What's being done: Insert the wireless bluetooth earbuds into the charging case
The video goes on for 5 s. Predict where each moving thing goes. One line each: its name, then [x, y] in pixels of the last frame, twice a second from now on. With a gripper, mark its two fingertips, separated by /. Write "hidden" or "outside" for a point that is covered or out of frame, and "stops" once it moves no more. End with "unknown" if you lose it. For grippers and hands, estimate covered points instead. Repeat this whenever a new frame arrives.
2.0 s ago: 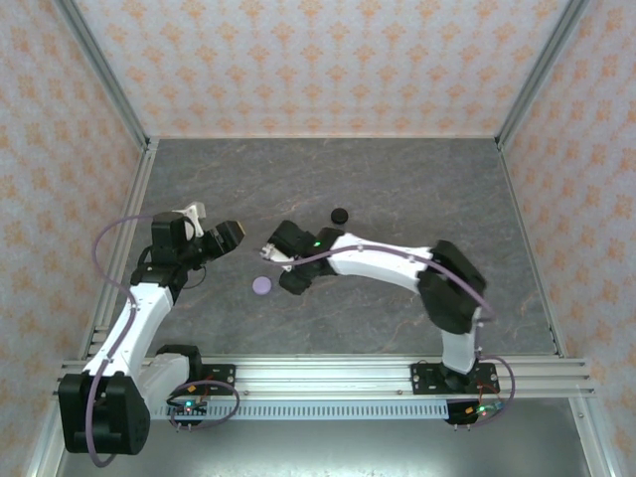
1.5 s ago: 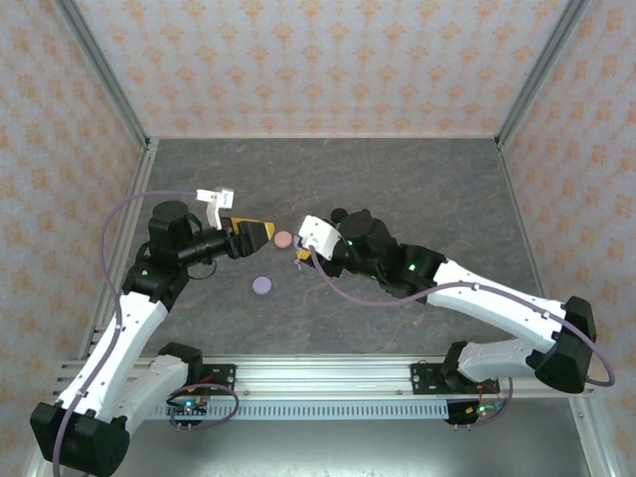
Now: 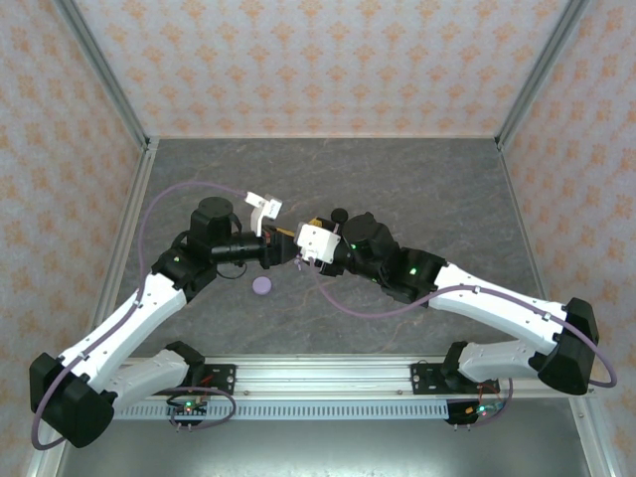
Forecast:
robot's left gripper: [304, 241]/[307, 243] [305, 245]/[308, 247] [311, 260]/[314, 264] [312, 258]/[315, 262] [311, 257]/[314, 261] [312, 260]/[315, 264] [311, 260]/[313, 264] [306, 261]/[308, 266] stops
robot's right gripper: [304, 246]/[310, 228] [314, 258]/[334, 219] [328, 257]/[353, 236] [322, 254]/[345, 236] [319, 254]/[342, 237] [316, 243]/[340, 228] [331, 224]/[358, 216] [347, 235]/[366, 237] [342, 239]/[357, 240] [344, 241]/[354, 242] [344, 243]/[353, 243]

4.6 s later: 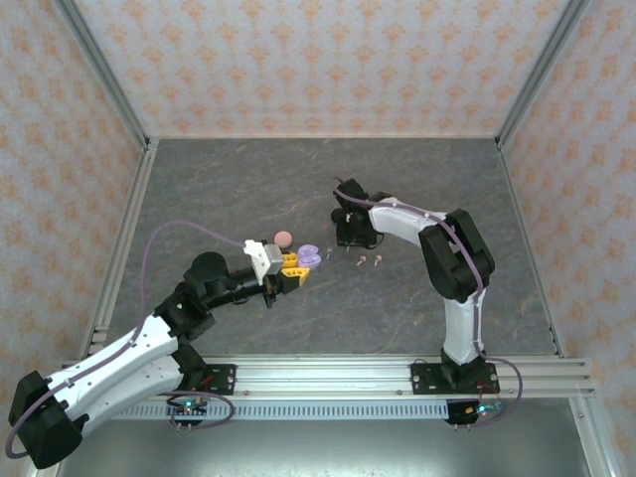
robot's right gripper: [344, 242]/[354, 242] [345, 243]/[353, 243] [346, 241]/[352, 241] [338, 226]/[344, 224] [322, 234]/[328, 230] [314, 237]/[320, 233] [313, 242]/[319, 238] stops

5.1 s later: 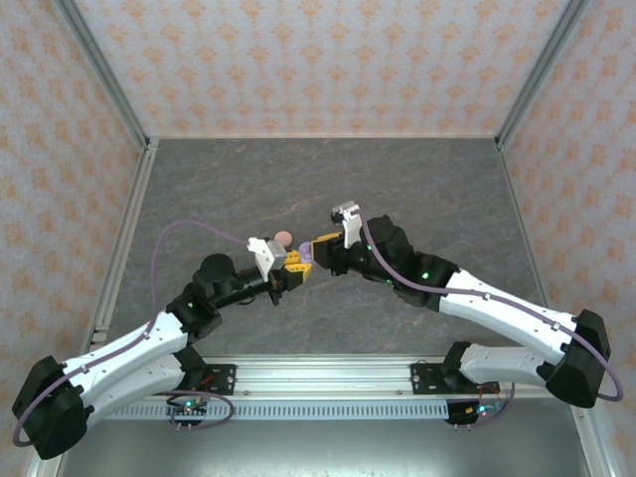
robot's right gripper: [313, 244]/[319, 241] [314, 242]/[319, 239] [314, 241]/[319, 239] [313, 243]/[318, 240] [314, 245]/[319, 242] [316, 244]/[322, 242] [319, 241]/[324, 239] [316, 242]/[323, 239] [311, 239]/[325, 233] [328, 232]/[345, 227] [321, 237]/[336, 234]

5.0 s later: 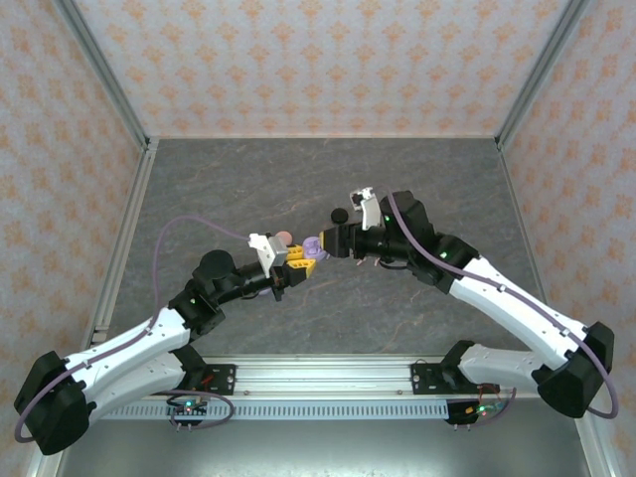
purple charging case: [314, 248] [314, 248] [314, 248] [314, 247] [314, 247] [314, 247] [315, 247] [314, 239] [312, 232] stops
purple earbud 1: [317, 248] [317, 248] [317, 248] [317, 248] [317, 248] [316, 248] [317, 248] [317, 239] [316, 233] hidden hidden
robot's left gripper: [312, 255]/[315, 259] [312, 255]/[315, 259] [312, 255]/[314, 259] [312, 254]/[314, 259] [312, 254]/[314, 259] [312, 254]/[314, 259] [312, 254]/[314, 259] [313, 246]/[316, 251] [310, 237]/[313, 243] stops
robot's right gripper: [321, 237]/[336, 234] [321, 236]/[335, 233] [324, 237]/[334, 234] [321, 242]/[329, 240] [319, 244]/[327, 241] [316, 244]/[324, 242] [319, 245]/[327, 243] [327, 229]/[337, 224] [319, 230]/[326, 225] [315, 232]/[322, 226] [325, 228]/[335, 222]

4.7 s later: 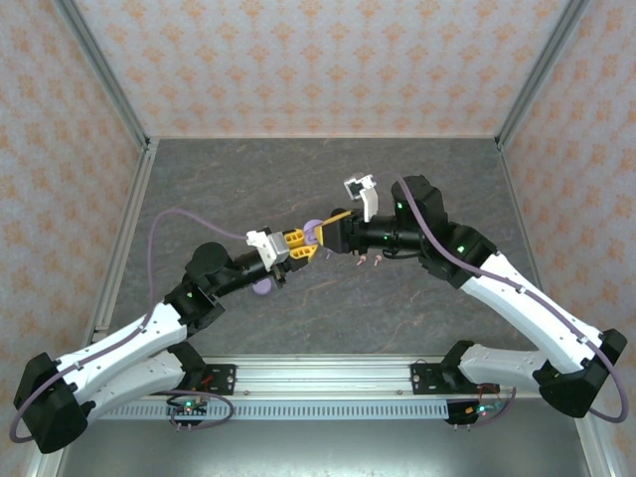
purple charging case: [315, 233] [315, 234] [302, 243] [294, 251] [293, 251] [293, 251] [298, 251] [309, 250] [313, 250] stops
purple earbud 1: hidden [320, 236] [307, 244] [299, 251] [298, 251] [298, 251] [303, 251] [314, 250] hidden hidden hidden
purple earbud 2: [329, 253] [329, 253] [329, 253] [329, 253] [329, 253] [329, 253] hidden hidden hidden [313, 245] [312, 246]
robot's left gripper: [313, 238]/[316, 243] [315, 239]/[318, 244] [298, 252]/[301, 257] [291, 258]/[294, 262] [291, 258]/[294, 263] [292, 258]/[294, 263] [296, 258]/[299, 262] [307, 256]/[310, 260] [313, 258]/[315, 262] stops
robot's right gripper: [316, 231]/[324, 225] [327, 225]/[340, 219] [343, 225]/[358, 225] [328, 246]/[340, 246] [324, 250]/[334, 249] [327, 252]/[333, 251] [332, 240]/[338, 239] [340, 227]/[345, 224] [317, 240]/[322, 236] stops

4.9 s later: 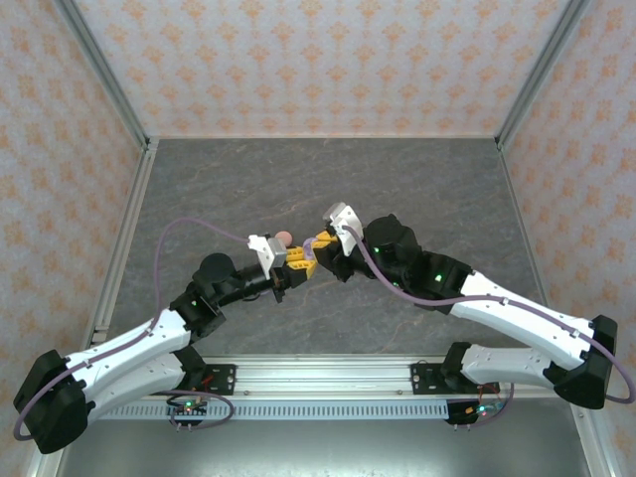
purple charging case: [314, 249] [314, 249] [314, 248] [315, 248] [312, 248] [312, 250] [316, 244] [331, 230] hidden hidden [342, 242]
robot's left gripper: [313, 256]/[315, 260] [313, 255]/[315, 260] [313, 255]/[315, 259] [313, 255]/[315, 259] [312, 255]/[314, 259] [312, 255]/[314, 259] [313, 250]/[316, 254] [328, 233]/[331, 235] [344, 238]/[347, 239] [337, 243]/[350, 243] [317, 220]/[335, 221]
robot's right gripper: [314, 243]/[318, 239] [313, 245]/[318, 240] [308, 249]/[322, 235] [337, 216]/[363, 206] [310, 244]/[326, 236] [305, 252]/[314, 239] [327, 233]/[351, 221] [367, 225]/[397, 229] [370, 231]/[400, 236] [374, 235]/[405, 241] [364, 242]/[394, 247]

